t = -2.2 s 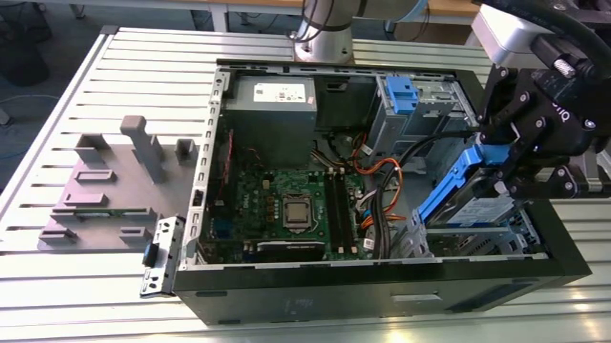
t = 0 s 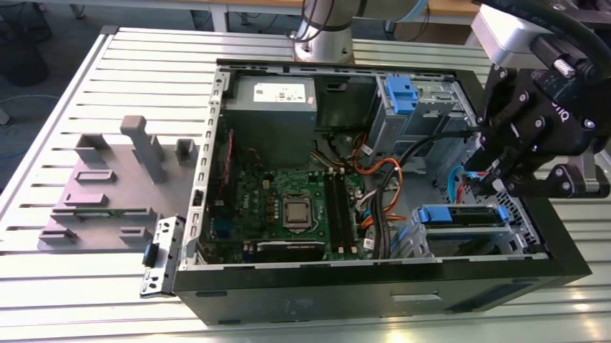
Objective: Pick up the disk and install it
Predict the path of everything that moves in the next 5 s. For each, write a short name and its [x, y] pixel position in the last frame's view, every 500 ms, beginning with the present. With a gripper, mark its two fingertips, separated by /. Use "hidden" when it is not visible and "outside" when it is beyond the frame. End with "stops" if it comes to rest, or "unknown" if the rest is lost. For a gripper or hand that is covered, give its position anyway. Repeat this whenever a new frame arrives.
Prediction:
gripper: [481, 169]/[490, 189] [484, 176]/[487, 182] [485, 179]/[486, 179] [485, 179]/[486, 179] [485, 181]/[485, 181] [483, 184]/[483, 185] [489, 185]/[489, 186] [493, 187]/[493, 187] [496, 188]/[496, 189] [498, 190]/[498, 191] [500, 192]/[500, 192]

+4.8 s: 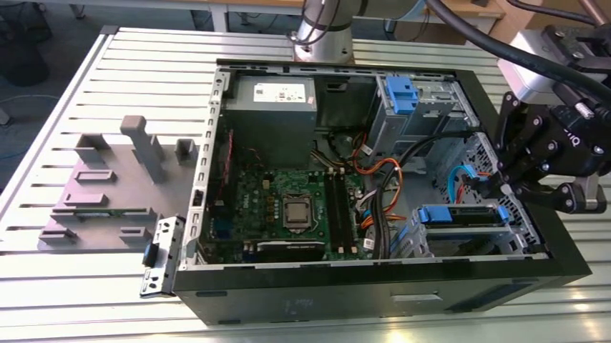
gripper: [499, 191]/[499, 192] [501, 193]/[501, 193] [503, 193]/[504, 194] [504, 193]/[505, 194] [505, 193]/[505, 194] [505, 193]/[505, 194] [502, 188]/[508, 200] [499, 179]/[513, 208] [498, 176]/[514, 210] [493, 170]/[509, 203] [489, 169]/[505, 201]

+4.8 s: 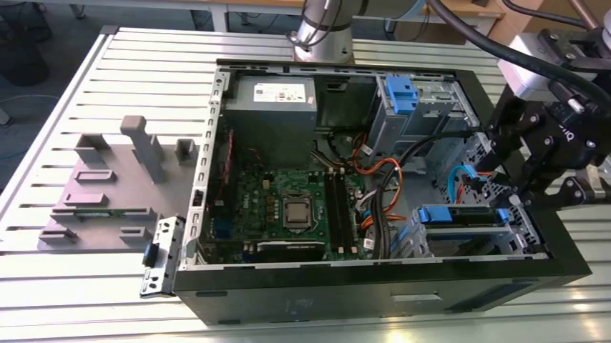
gripper: [491, 169]/[506, 201] [487, 169]/[502, 201] [484, 171]/[499, 202] [483, 173]/[497, 204] [483, 173]/[497, 204] [484, 177]/[495, 201] [487, 185]/[490, 193] [488, 187]/[490, 191] [488, 187]/[490, 191] [488, 190]/[490, 194] [488, 192]/[490, 197]

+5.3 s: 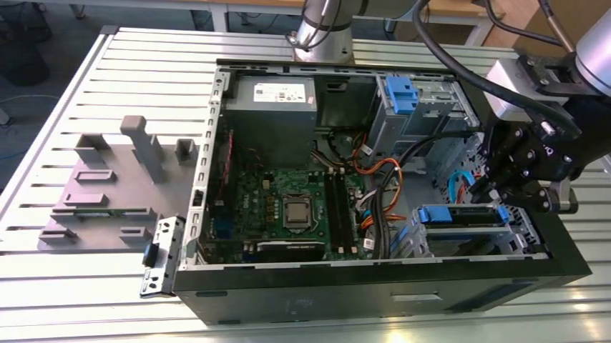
gripper: [488, 194]/[490, 198] [488, 196]/[490, 201] [485, 198]/[487, 203] [484, 199]/[486, 204] [482, 201]/[484, 205] [481, 202]/[483, 207] [480, 203]/[482, 207] [480, 203]/[482, 208] [481, 202]/[483, 207] stops

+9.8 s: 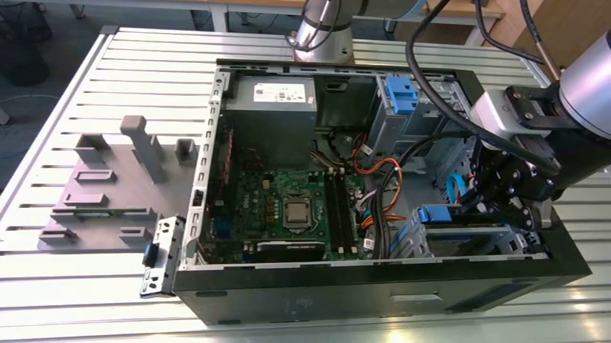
gripper: [477, 204]/[479, 209] [476, 202]/[480, 212] [479, 198]/[483, 208] [484, 192]/[489, 202] [485, 190]/[489, 201] [487, 194]/[488, 194] [494, 193]/[494, 193] [503, 192]/[503, 193] stops

